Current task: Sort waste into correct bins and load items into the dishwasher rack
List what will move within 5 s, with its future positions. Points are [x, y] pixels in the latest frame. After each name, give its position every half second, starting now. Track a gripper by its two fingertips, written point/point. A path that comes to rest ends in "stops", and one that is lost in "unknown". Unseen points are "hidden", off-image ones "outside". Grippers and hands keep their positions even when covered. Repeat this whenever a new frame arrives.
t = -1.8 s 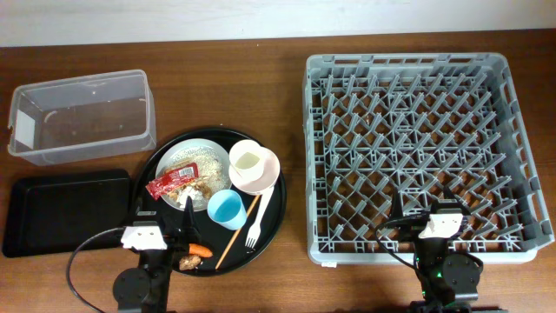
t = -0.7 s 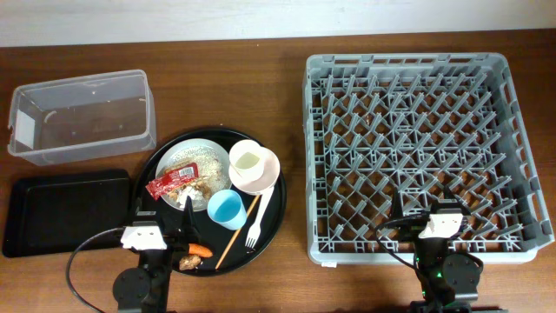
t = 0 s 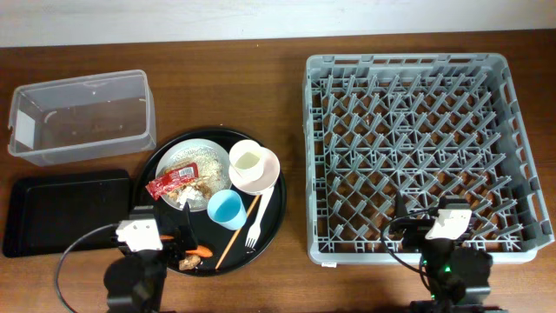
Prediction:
crumpled white tissue: [189, 195] [189, 195] [189, 195] [188, 194] [187, 193] [179, 186] [147, 156] [120, 131] [117, 131] [114, 130] [111, 130]
robot's left gripper: [139, 208]/[186, 204] [136, 201]/[184, 196] [148, 203]/[192, 198] [174, 202]/[199, 198] [186, 200]/[188, 200] [177, 174]/[177, 174] [122, 111]/[122, 111] [98, 118]/[126, 110] [148, 146]/[177, 142] [171, 174]/[200, 174] [181, 181]/[193, 181]
robot's right gripper: [398, 193]/[445, 193] [400, 190]/[448, 188] [389, 191]/[435, 189] stops

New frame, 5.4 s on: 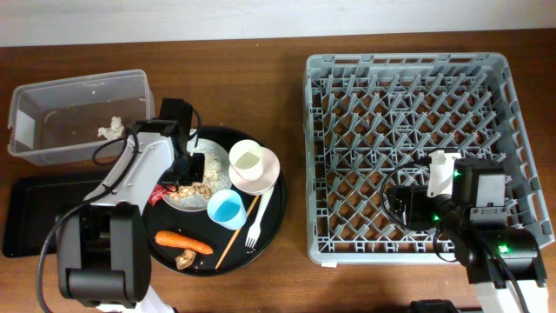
red wrapper: [169, 185] [169, 183] hidden hidden hidden [96, 124] stops
white cup: [247, 159] [247, 159] [247, 159] [247, 159] [247, 159] [246, 159] [268, 141] [311, 149] [333, 166] [334, 167] [390, 177]
robot's left gripper: [185, 181]/[187, 181] [178, 170]/[178, 170] [138, 113]/[138, 113] [89, 106]/[112, 99] [183, 120]/[204, 118] [223, 150]/[239, 150] [230, 134]/[230, 134] [304, 142]/[304, 142] [320, 155]/[320, 155] [320, 155]/[320, 155] [280, 150]/[289, 150]
robot's right gripper: [388, 192]/[434, 190] [388, 192]/[434, 190] [388, 192]/[434, 190] [388, 193]/[434, 190] [388, 193]/[434, 190] [388, 194]/[434, 192] [389, 189]/[434, 187] [339, 203]/[357, 164] [337, 197]/[350, 160] [339, 188]/[348, 161] [355, 183]/[373, 172]

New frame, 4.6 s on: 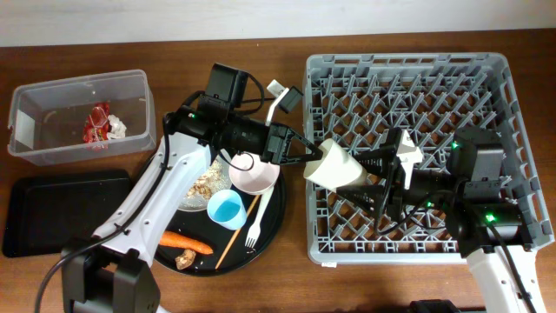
white cup: [334, 167] [404, 180] [474, 192] [486, 201] stops
blue cup: [227, 210] [227, 210] [227, 210] [227, 210] [227, 210] [230, 210] [255, 174] [294, 130] [333, 143] [372, 156] [439, 158]
robot's left gripper: [319, 153]/[321, 154] [255, 150]/[265, 150] [225, 149]/[237, 149] [225, 150]/[236, 150] [214, 174]/[232, 173] [203, 209]/[220, 209] [211, 194]/[211, 194] [286, 134]/[286, 134] [313, 153]/[313, 153] [251, 158]/[262, 159] [214, 156]/[227, 156]
robot's right gripper: [339, 189]/[348, 162] [371, 181]/[394, 174] [473, 184]/[500, 200] [476, 188]/[514, 218] [413, 164]/[451, 174] [386, 174]/[425, 173] [387, 174]/[425, 174] [350, 175]/[363, 150] [331, 173]/[332, 148] [372, 161]/[389, 156] [482, 150]/[505, 162]

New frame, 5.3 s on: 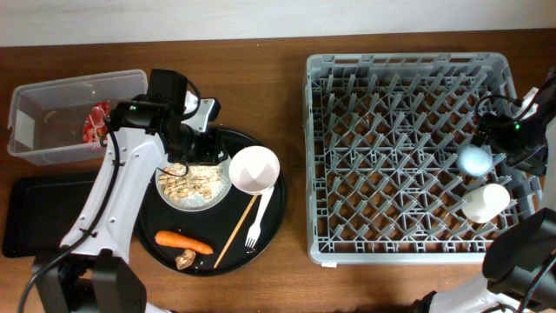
pink bowl: [255, 170] [255, 170] [255, 170] [252, 174] [307, 146] [366, 116] [425, 86] [422, 87] [414, 89] stops
robot's left gripper: [214, 156]/[226, 156] [206, 161]/[222, 160] [147, 176]/[170, 166] [143, 177]/[167, 167] stops
robot's right gripper: [473, 144]/[516, 165] [410, 136]/[445, 148] [256, 164]/[288, 145] [273, 171]/[278, 169] [334, 100]/[334, 100] [509, 88]/[510, 88] [419, 117]/[441, 113] [457, 94]/[462, 96] [432, 96]/[436, 97] [417, 125]/[431, 128] [269, 189]/[290, 182]

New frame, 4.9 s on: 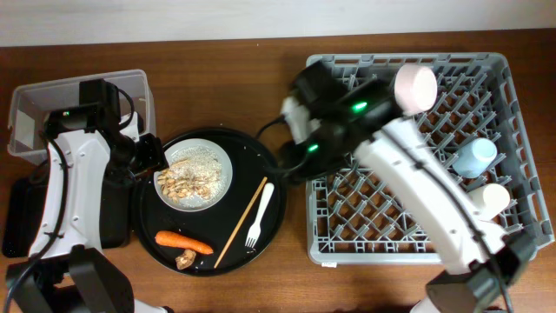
white plastic fork: [260, 216] [260, 216] [262, 217] [295, 196] [327, 193] stops
wooden chopstick: [241, 223] [241, 223] [238, 224] [242, 227] [242, 227] [243, 226] [245, 222] [246, 221] [247, 220] [256, 207] [292, 187]
grey plate: [193, 175] [193, 175] [192, 177] [196, 181] [196, 181] [195, 182] [190, 187] stops
rice and food scraps: [189, 177] [189, 177] [189, 180] [193, 184] [193, 184] [192, 185] [187, 191] stops
carrot: [183, 243] [183, 243] [184, 246] [189, 250] [189, 250] [190, 250] [196, 254] [198, 256] stops
brown food lump: [185, 259] [185, 259] [186, 262] [191, 266] [191, 266] [193, 267] [201, 271] [204, 272] stops
robot's right gripper: [285, 177]/[306, 171] [250, 205]/[272, 203] [260, 220]/[264, 219] [303, 179]/[304, 179] [320, 190]/[333, 190] [239, 211]/[259, 207] [248, 216]/[248, 216] [235, 212]/[251, 210] [246, 215]/[250, 215] [249, 214]/[250, 214] [320, 161]/[321, 160]

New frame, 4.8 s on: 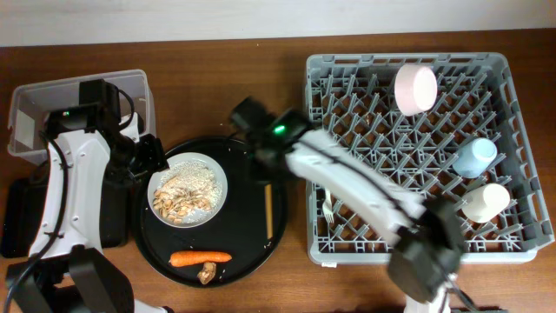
wooden chopstick: [268, 187] [327, 187] [319, 193] stops
grey plate: [188, 190] [188, 190] [188, 190] [188, 190] [188, 190] [179, 191] [173, 190] [157, 187] [110, 180] [93, 180] [76, 180]
rice and food scraps: [184, 194] [184, 194] [184, 194] [184, 194] [184, 194] [175, 196] [170, 194] [155, 191] [111, 188] [97, 201] [83, 213]
round black tray: [210, 211] [210, 211] [210, 211] [210, 211] [210, 211] [200, 216] [195, 218] [191, 220] stops
carrot: [200, 257] [200, 257] [200, 257] [200, 257] [200, 257] [184, 260] [175, 262] [168, 263] stops
brown food lump: [207, 272] [207, 272] [207, 272] [207, 272] [207, 272] [189, 276] [179, 279] [171, 281] stops
rectangular black bin: [64, 213] [64, 213] [64, 213] [64, 213] [64, 213] [59, 214] [54, 214] stops
robot's left gripper: [142, 178]/[168, 167] [142, 178]/[168, 167] [192, 167]/[219, 163] [218, 185]/[242, 181] [223, 184]/[229, 183] [217, 189]/[218, 189] [208, 194]/[208, 194] [203, 184]/[203, 184] [141, 170]/[141, 170] [91, 169]/[91, 169] [77, 159]/[77, 159]
robot's right gripper: [266, 179]/[267, 179] [322, 178]/[334, 178] [392, 152]/[412, 154] [410, 156]/[430, 158] stops

